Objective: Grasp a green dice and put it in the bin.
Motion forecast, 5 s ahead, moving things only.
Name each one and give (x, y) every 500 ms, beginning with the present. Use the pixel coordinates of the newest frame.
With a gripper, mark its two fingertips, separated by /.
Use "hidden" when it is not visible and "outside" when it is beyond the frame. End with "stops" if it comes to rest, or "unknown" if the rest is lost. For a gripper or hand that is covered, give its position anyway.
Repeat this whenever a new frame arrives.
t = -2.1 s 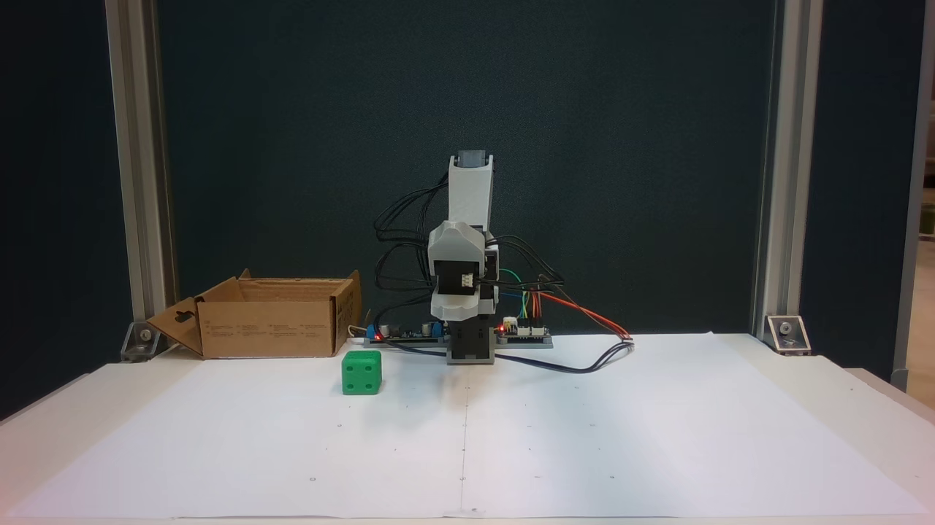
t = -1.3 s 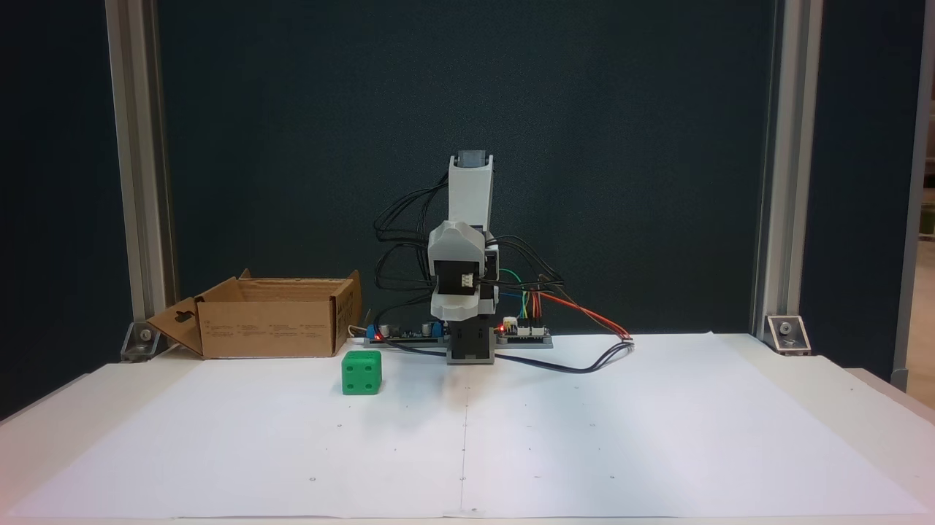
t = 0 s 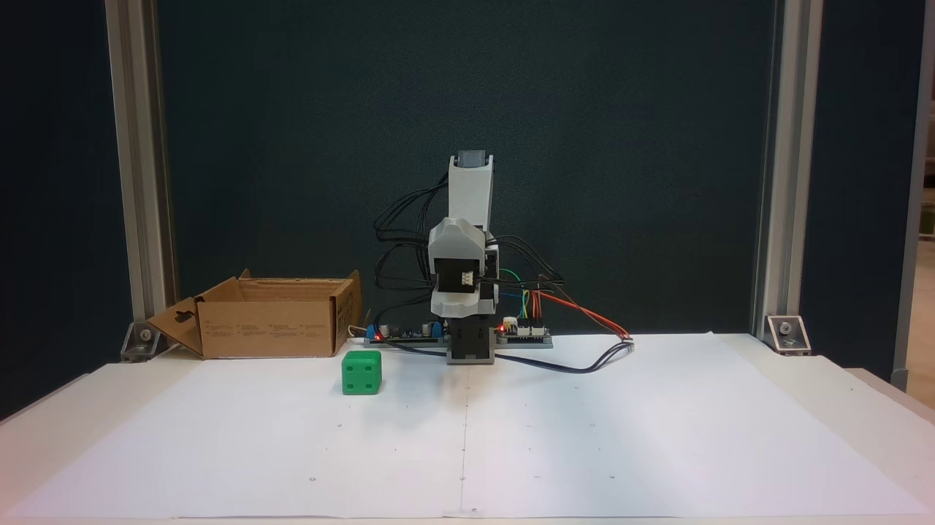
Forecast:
gray robot gripper: (453, 223)/(454, 302) (450, 208)/(452, 296) (425, 247)/(447, 308) (401, 264)/(438, 281) (372, 287)/(397, 289) (363, 295)/(383, 294) (363, 305)/(379, 302) (370, 323)/(383, 317) (363, 339)/(376, 331) (360, 355)/(373, 345) (357, 371)/(370, 359)

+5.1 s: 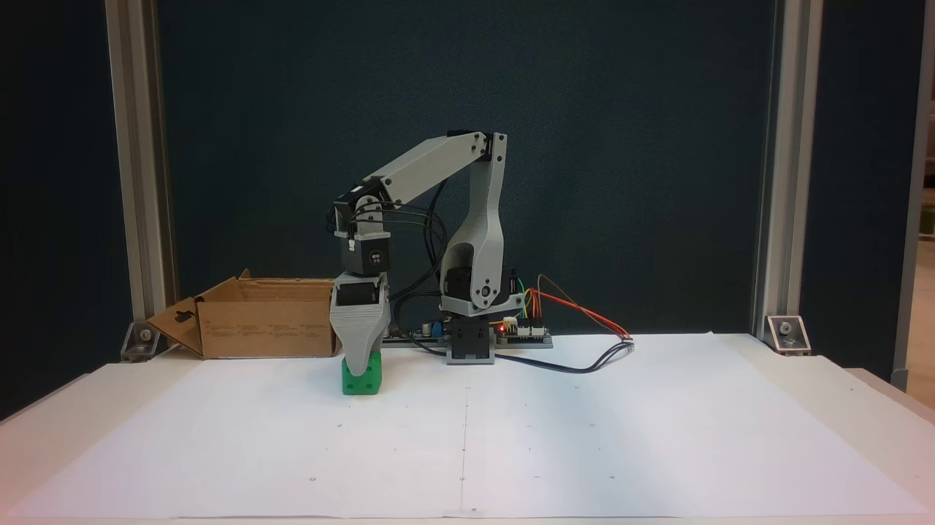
green dice: (362, 372) (362, 372) (362, 372) (362, 372) (362, 372) (363, 371) (351, 294) (328, 215) (281, 220) (264, 283) hidden
gray robot gripper: (356, 375)/(370, 363) (352, 378)/(368, 366) (349, 381)/(366, 368) (349, 386)/(365, 371) (349, 388)/(365, 373) (351, 389)/(366, 374) (332, 309)/(361, 300) (302, 225)/(345, 225) (257, 223)/(300, 234) (242, 292)/(288, 293) (191, 227)/(243, 255)

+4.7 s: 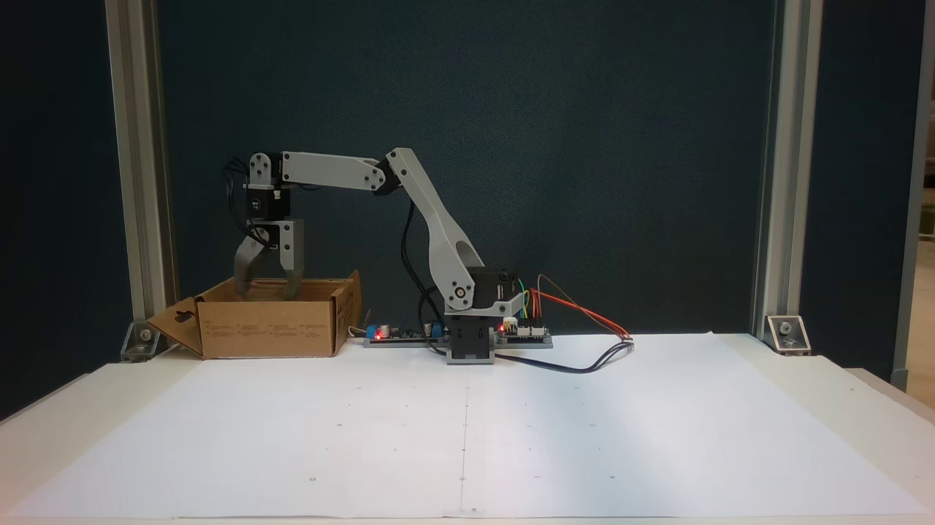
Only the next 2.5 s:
gray robot gripper: (238, 298)/(291, 298) (159, 179)/(212, 227) (276, 96)/(321, 181) (469, 219)/(469, 289) (455, 211)/(457, 291) (441, 204)/(446, 293)

